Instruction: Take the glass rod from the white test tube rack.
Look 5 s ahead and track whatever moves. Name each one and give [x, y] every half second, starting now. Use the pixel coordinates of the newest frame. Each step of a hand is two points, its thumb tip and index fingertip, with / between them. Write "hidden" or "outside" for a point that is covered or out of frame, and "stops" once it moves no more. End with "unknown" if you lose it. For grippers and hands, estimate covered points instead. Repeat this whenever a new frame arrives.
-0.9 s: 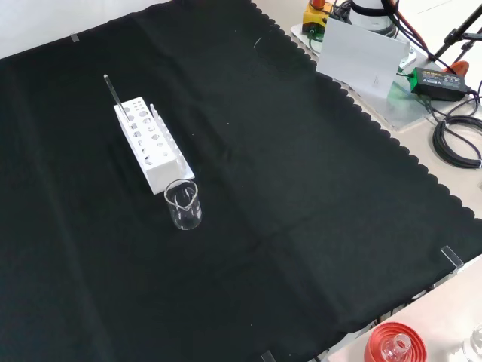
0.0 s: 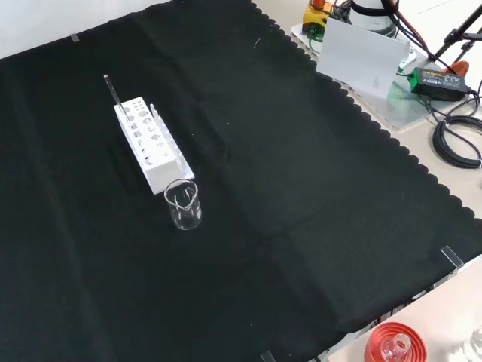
white and black robot hand: outside outside outside outside outside outside [159, 22]/[91, 6] [152, 26]/[83, 11] [142, 42]/[77, 32] [137, 49]/[75, 42] [136, 55]/[76, 50]

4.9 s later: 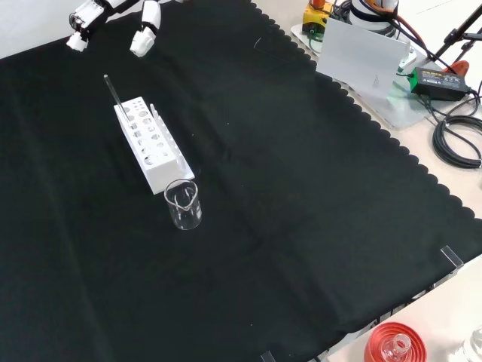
glass rod: [125, 114] [125, 114] [125, 114] [125, 114] [125, 114] [125, 114] [125, 114] [125, 106] [124, 96] [124, 85] [133, 67]
white and black robot hand: [136, 53]/[76, 47] [133, 63]/[75, 61] [130, 73]/[78, 76] [128, 83]/[82, 90] [123, 90]/[92, 99] [121, 90]/[98, 98] [117, 89]/[103, 94] [118, 80]/[107, 84] [121, 70]/[110, 73] [125, 58]/[113, 60] [136, 34]/[123, 35]

